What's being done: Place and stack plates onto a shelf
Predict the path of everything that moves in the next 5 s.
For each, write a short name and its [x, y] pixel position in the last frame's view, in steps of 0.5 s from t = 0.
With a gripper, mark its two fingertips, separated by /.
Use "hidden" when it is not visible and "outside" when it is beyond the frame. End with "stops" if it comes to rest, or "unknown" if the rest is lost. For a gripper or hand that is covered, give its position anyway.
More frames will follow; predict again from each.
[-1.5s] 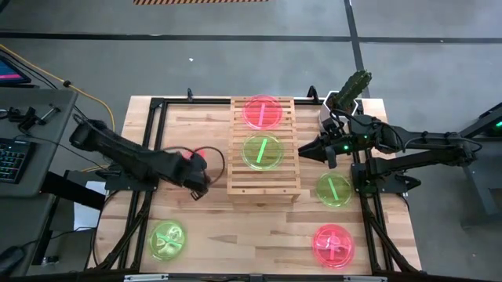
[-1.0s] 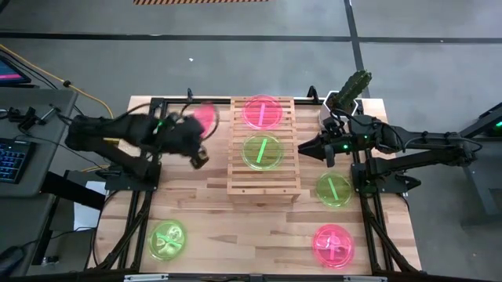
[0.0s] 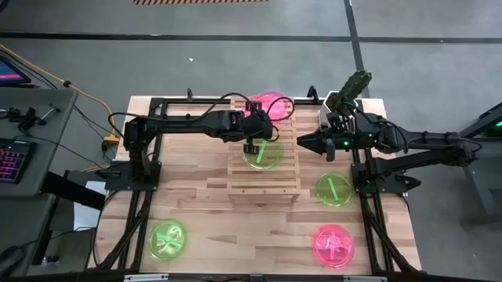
pink translucent plate: [267, 107] [265, 109] [263, 111] [262, 111] [262, 111] [262, 111] [262, 111] [262, 111] [261, 111] stops
green translucent plate: [334, 190] [334, 190] [334, 190] [334, 190] [334, 190] [334, 190] [334, 190] [334, 190] [334, 190] [329, 189] [324, 188]
wooden slatted shelf: [263, 149] [263, 149] [263, 149] [263, 149] [263, 149] [263, 149] [263, 149] [262, 149] [260, 149] [255, 149] [252, 150]
green translucent plate: [262, 151] [262, 151] [262, 151] [262, 151] [262, 151] [262, 151] [262, 151] [261, 151] [259, 151] [255, 151] [251, 151]
robot's left gripper: [262, 125]/[262, 125] [259, 125]/[259, 126] [258, 120]/[257, 127] [253, 115]/[256, 124] [248, 133]/[248, 142] [234, 140]/[234, 148] stops
robot's right gripper: [297, 143]/[297, 140] [297, 143]/[297, 140] [297, 143]/[297, 140] [297, 143]/[297, 141] [298, 147]/[298, 144] [298, 150]/[298, 147] [322, 163]/[327, 161] [330, 179]/[335, 178] [332, 187]/[338, 185] [327, 187]/[332, 185] [310, 184]/[315, 182]

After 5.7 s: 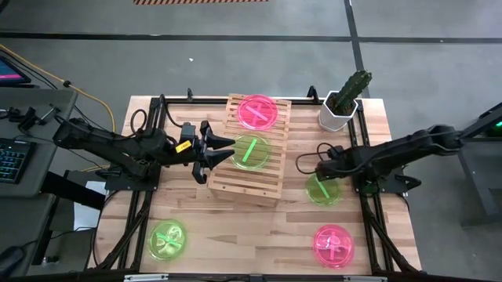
green translucent plate: [323, 188] [323, 188] [323, 188] [323, 188] [322, 188] [317, 193] [310, 204] stops
robot's right gripper: [330, 172]/[336, 171] [330, 172]/[336, 170] [330, 173]/[335, 170] [328, 174]/[333, 171] [330, 178]/[334, 176] [331, 181]/[331, 181] [336, 193]/[336, 193] [324, 180]/[324, 180] [317, 182]/[323, 180] [315, 184]/[320, 182] [311, 189]/[316, 186]

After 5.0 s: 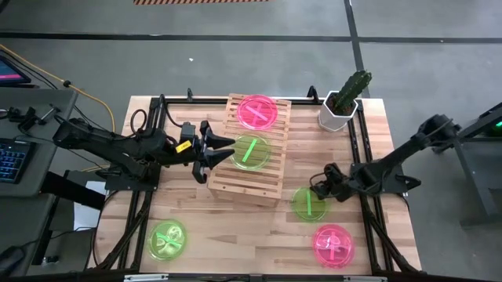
green translucent plate: [310, 204] [306, 203] [307, 215] [306, 224] [305, 227] [276, 173] [255, 150] [251, 148] [252, 156] stops
robot's right gripper: [311, 189]/[316, 186] [315, 189]/[315, 188] [319, 204]/[319, 204] [319, 212]/[319, 212] [323, 219]/[323, 219] [295, 165]/[295, 165] [274, 137]/[274, 137] [272, 138]/[272, 138] [273, 146]/[273, 146] [272, 145]/[272, 145] [268, 146]/[270, 145]

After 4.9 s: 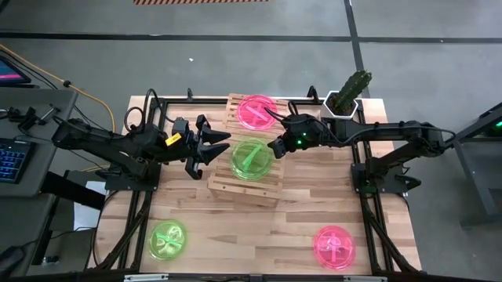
pink translucent plate: [334, 248] [334, 248] [334, 248] [334, 248] [334, 248] [334, 248] [334, 248] [334, 248] [330, 243] [324, 247] [323, 248]
robot's right gripper: [269, 146]/[270, 145] [266, 150]/[271, 147] [275, 147]/[279, 142] [296, 167]/[298, 161] [296, 169]/[296, 163] [309, 200]/[308, 195] [329, 228]/[333, 221] [328, 229]/[335, 223] [334, 229]/[338, 224] [333, 233]/[333, 233] [331, 231]/[332, 231]

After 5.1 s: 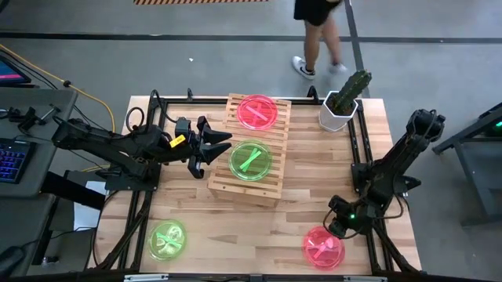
pink translucent plate: [323, 248] [323, 248] [321, 248] [316, 248] [313, 253] [309, 259] [306, 266] [297, 258] [290, 243] [284, 217] [270, 178]
robot's right gripper: [329, 231]/[330, 230] [318, 228]/[322, 221] [317, 233]/[319, 225] [319, 227]/[319, 227] [319, 234]/[319, 234] [316, 240]/[316, 240] [315, 250]/[315, 250] [302, 244]/[302, 244] [295, 227]/[295, 227] [293, 204]/[293, 204] [284, 165]/[284, 165]

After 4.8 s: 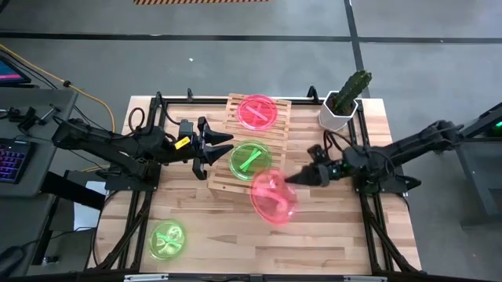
pink translucent plate: [273, 197] [264, 150] [260, 114] stops
robot's right gripper: [286, 182]/[286, 182] [284, 140]/[284, 140] [281, 113]/[281, 113] [278, 109]/[278, 109] [273, 113]/[274, 113] [275, 109]/[281, 110] [286, 114]/[291, 112] [303, 148]/[306, 142] [301, 172]/[302, 163] [314, 184]/[316, 175] [307, 180]/[309, 171]

